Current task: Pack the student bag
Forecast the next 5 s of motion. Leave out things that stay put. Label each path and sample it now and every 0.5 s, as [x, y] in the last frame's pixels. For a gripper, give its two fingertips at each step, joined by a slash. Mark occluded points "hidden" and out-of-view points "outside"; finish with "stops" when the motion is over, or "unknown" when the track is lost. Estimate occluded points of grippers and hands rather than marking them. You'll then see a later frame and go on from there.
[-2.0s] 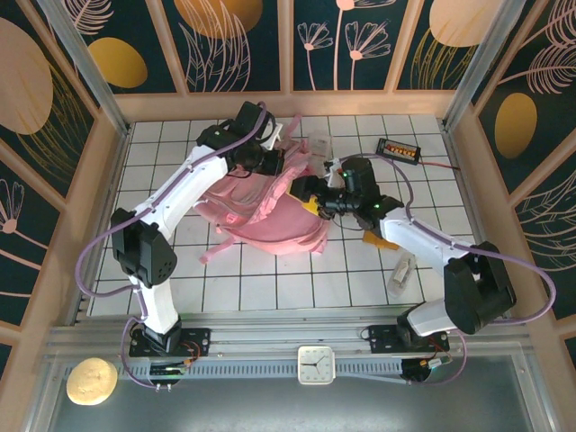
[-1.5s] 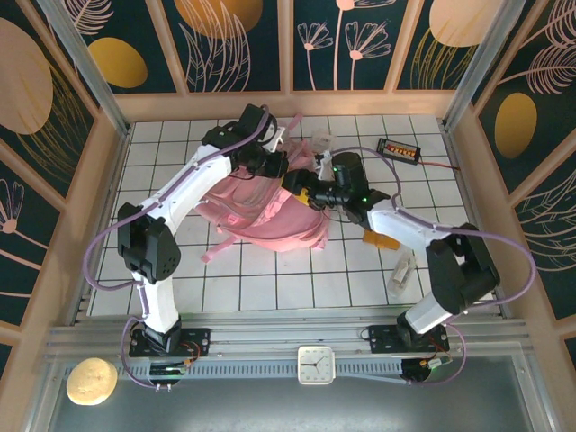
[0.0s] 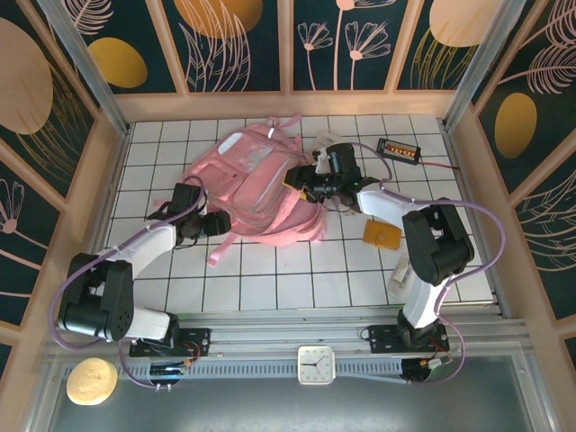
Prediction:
robot's left gripper: [206, 227]/[226, 223] [216, 227]/[230, 225] [220, 229]/[231, 229] [219, 232]/[231, 231] [223, 235]/[226, 234] [223, 236]/[224, 236] [224, 236]/[225, 236] [226, 235]/[226, 235] [231, 233]/[231, 233] [243, 246]/[244, 246] [244, 244]/[254, 243]
robot's right gripper: [283, 182]/[292, 190] [283, 181]/[292, 189] [283, 181]/[292, 190] [283, 182]/[291, 190] [283, 181]/[291, 190] [290, 186]/[306, 201] [298, 200]/[322, 213] [303, 207]/[313, 213] [310, 185]/[310, 186] [301, 188]/[301, 188] [298, 185]/[317, 198]

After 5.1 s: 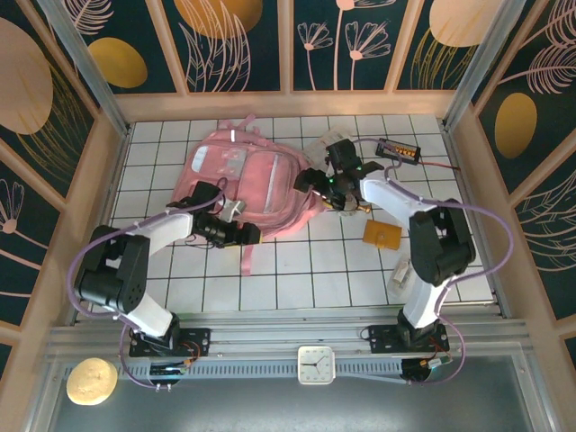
pink backpack: [246, 184] [244, 183] [244, 182] [245, 181] [246, 173] [251, 163] stops
robot's left gripper: [242, 243]/[260, 241] [215, 240]/[234, 224] [212, 240]/[221, 224] [216, 229]/[218, 225] [219, 207]/[219, 206] [232, 180]/[232, 179] [235, 164]/[235, 163] stops
robot's right gripper: [298, 189]/[322, 202] [265, 219]/[293, 222] [256, 228]/[277, 228] [244, 232]/[264, 231] [236, 227]/[254, 226] [259, 199]/[275, 210] [253, 181]/[263, 192] [253, 177]/[262, 188] [251, 174]/[259, 182] [253, 175]/[258, 181] [255, 176]/[257, 179]

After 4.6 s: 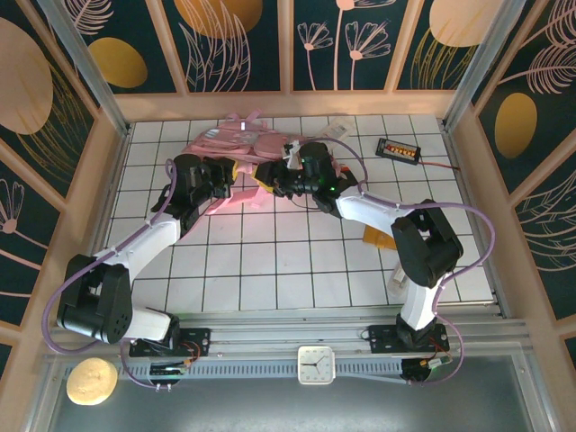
pink backpack: [255, 160] [255, 160] [248, 164] [242, 166] [237, 168] [234, 170] [228, 169] [227, 170] [226, 173] [225, 175] [226, 178]
robot's left gripper: [236, 164]/[236, 163] [236, 164]/[236, 163] [233, 173]/[233, 172] [202, 188]/[202, 187] [198, 196]/[198, 195] [189, 217]/[200, 191] [228, 233]/[233, 207] [239, 219]/[239, 218] [227, 210]/[227, 209] [199, 218]/[200, 218] [166, 207]/[190, 196]
robot's right gripper: [253, 175]/[258, 181] [255, 177]/[257, 179] [269, 189]/[269, 189] [298, 198]/[298, 198] [287, 209]/[288, 209] [263, 216]/[263, 216] [251, 219]/[252, 219] [246, 221]/[247, 222] [266, 213]/[267, 213] [290, 190]/[290, 191] [280, 205]/[281, 205]

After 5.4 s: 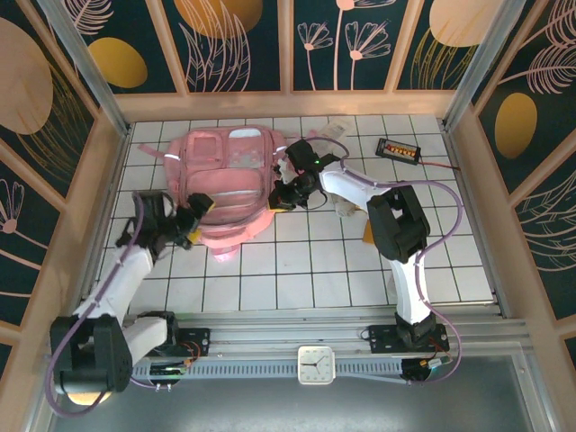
black and orange marker: hidden hidden [354, 183] hidden [355, 184] [357, 184] [365, 185] [367, 185] hidden [367, 185] [367, 185]
robot's left gripper: [199, 229]/[211, 204] [230, 243]/[232, 213] [238, 230]/[238, 230] [224, 228]/[224, 227] [222, 234]/[222, 234] [221, 238]/[221, 237] [215, 239]/[224, 225] [207, 219]/[219, 205] [219, 231]/[229, 216] [221, 224]/[222, 224] [218, 229]/[218, 228]
robot's right gripper: [270, 210]/[270, 210] [266, 210]/[267, 210] [262, 210]/[262, 210] [285, 187]/[285, 187] [289, 179]/[289, 179] [292, 180]/[303, 181] [293, 153]/[306, 157] [269, 180]/[279, 167] [270, 174]/[275, 155] [273, 182]/[277, 165] [270, 184]/[272, 170]

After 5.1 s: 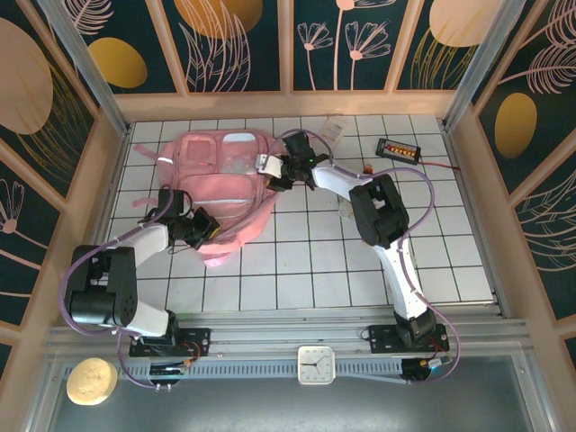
pink backpack: [220, 189] [217, 190] [217, 191] [222, 193] [226, 195] [230, 196] [237, 197] [246, 200] stops
robot's right gripper: [268, 184]/[270, 171] [267, 181]/[267, 177] [267, 179]/[267, 179] [273, 188]/[273, 187] [277, 196]/[277, 196] [273, 204]/[273, 203] [281, 219]/[281, 218] [281, 227]/[282, 226] [285, 231]/[288, 225] stops

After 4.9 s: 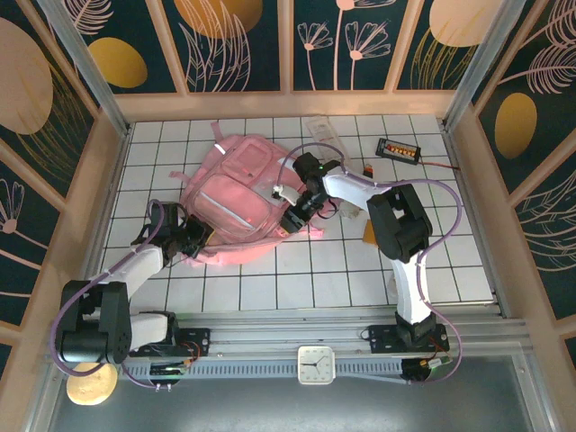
pink backpack: [246, 201] [245, 201] [245, 201] [246, 201] [247, 201] [248, 199] [252, 195] [255, 192] stops
robot's left gripper: [212, 232]/[212, 232] [211, 232]/[211, 232] [210, 234]/[211, 234] [217, 235]/[217, 235] [220, 233]/[220, 232] [222, 232]/[223, 231] [225, 230]/[225, 230] [228, 225]/[232, 219] [218, 197]/[238, 193] [227, 208]/[245, 224] [232, 209]/[242, 225]
robot's right gripper: [284, 231]/[288, 226] [284, 226]/[284, 226] [283, 224]/[283, 224] [279, 230]/[280, 230] [272, 238]/[275, 238] [270, 235]/[276, 235] [277, 226]/[278, 226] [272, 215]/[276, 215] [285, 222]/[290, 222] stops

